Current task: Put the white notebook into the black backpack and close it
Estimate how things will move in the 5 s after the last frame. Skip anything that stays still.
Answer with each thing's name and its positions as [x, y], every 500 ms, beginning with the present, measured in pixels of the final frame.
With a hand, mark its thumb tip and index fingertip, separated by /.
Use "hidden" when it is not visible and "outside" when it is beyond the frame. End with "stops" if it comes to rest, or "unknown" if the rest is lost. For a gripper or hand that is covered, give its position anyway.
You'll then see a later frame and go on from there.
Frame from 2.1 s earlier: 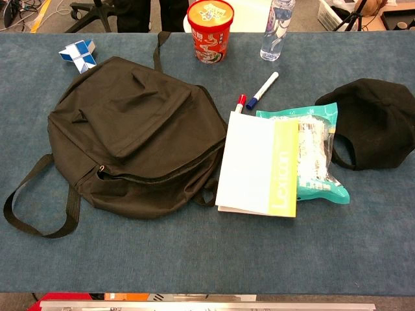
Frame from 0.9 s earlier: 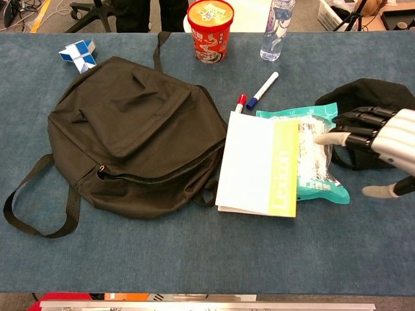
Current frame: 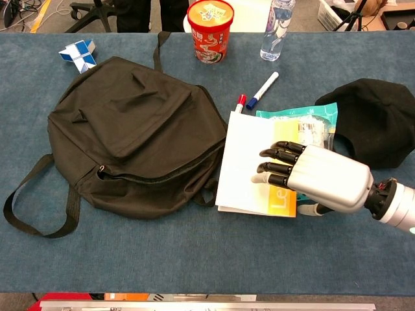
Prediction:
white notebook with yellow stripe: [258, 165] [255, 163] [247, 151] [256, 116] [285, 66] [323, 26] [337, 18] [344, 18] [349, 16] [351, 15] [348, 26]
left robot hand: outside outside outside outside [0, 143]/[25, 104] [53, 168]/[89, 130] [99, 182]/[141, 139] [127, 193]/[172, 144] [152, 191]/[191, 143] [165, 172]/[185, 141] [164, 139]/[165, 126]
right robot hand: [298, 209]/[252, 179] [280, 198]/[248, 176] [267, 174]/[261, 168] [276, 122]/[272, 116] [303, 62]/[297, 52] [350, 15]/[345, 8] [367, 5]/[363, 0] [376, 5]/[370, 0] [386, 3]/[379, 0] [389, 2]/[382, 0] [383, 15]/[376, 10]

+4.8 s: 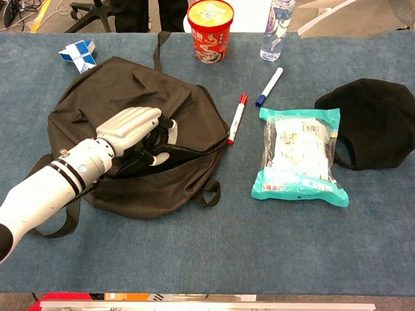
white notebook with yellow stripe: [351, 14] [343, 43] [309, 86] [250, 104] [216, 114] [199, 117] [181, 118] [165, 129] [160, 133] [174, 137] [185, 136]
black backpack: [136, 137] [139, 136] [140, 128] [139, 123] [138, 118] [137, 115] [136, 114] [134, 112] stops
left robot hand: [169, 155]/[172, 143] [158, 114]/[154, 102] [145, 75]/[132, 63] [139, 65]/[126, 53] [133, 56]/[119, 43] [129, 51]/[114, 38] [125, 49]/[110, 37] [120, 47]/[105, 34] [114, 46]/[99, 32] [113, 46]/[97, 32] [109, 47]/[92, 33]
right robot hand: [390, 2]/[384, 0] [372, 34]/[364, 26] [335, 84]/[325, 73] [272, 103]/[265, 97] [233, 117]/[226, 113] [208, 125]/[200, 122] [189, 126]/[181, 123] [173, 136]/[165, 133] [171, 135]/[164, 133] [185, 135]/[179, 132] [202, 133]/[197, 131]

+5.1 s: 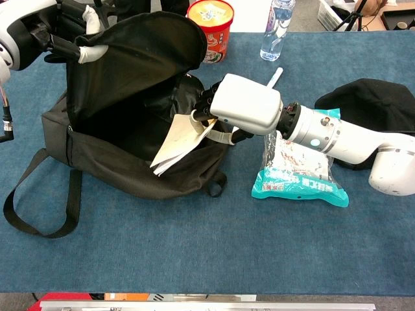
white notebook with yellow stripe: [187, 136] [189, 128] [168, 123] [148, 124] [138, 119] [138, 117] [136, 116] [140, 119] [147, 122] [148, 121] [152, 125]
black backpack: [132, 109] [132, 104] [133, 104] [131, 104] [129, 103] [128, 104] [127, 103] [126, 102] stops
left robot hand: [108, 47]/[91, 33] [104, 44]/[88, 30] [102, 44]/[86, 29] [99, 42]/[83, 28] [95, 43]/[78, 27] [92, 44]/[76, 28] [91, 45]/[74, 28] [87, 44]/[70, 27] [86, 45]/[68, 28] [83, 45]/[65, 29] [82, 47]/[64, 30]
right robot hand: [206, 133]/[200, 130] [209, 124]/[203, 119] [185, 113]/[177, 108] [165, 111]/[157, 105] [158, 105]/[149, 99] [156, 103]/[147, 97] [153, 102]/[143, 96] [158, 113]/[150, 107] [167, 127]/[161, 123] [173, 134]/[124, 99] [193, 128]/[143, 90]

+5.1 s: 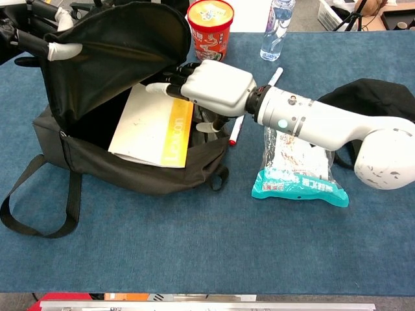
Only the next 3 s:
white notebook with yellow stripe: [152, 126] [154, 130] [154, 136] [153, 138] hidden hidden hidden
black backpack: [123, 103] [127, 115] [133, 129] [134, 133] [136, 136] stops
left robot hand: [82, 47]/[64, 30] [87, 69]/[73, 54] [99, 111]/[90, 97] [111, 139]/[115, 110] [105, 122]/[125, 59] [81, 102]/[93, 32] outside
right robot hand: [197, 127]/[147, 88] [254, 114]/[199, 53] [327, 81]/[285, 9] [367, 68]/[344, 0] [389, 67]/[375, 0] [413, 67]/[402, 0] outside

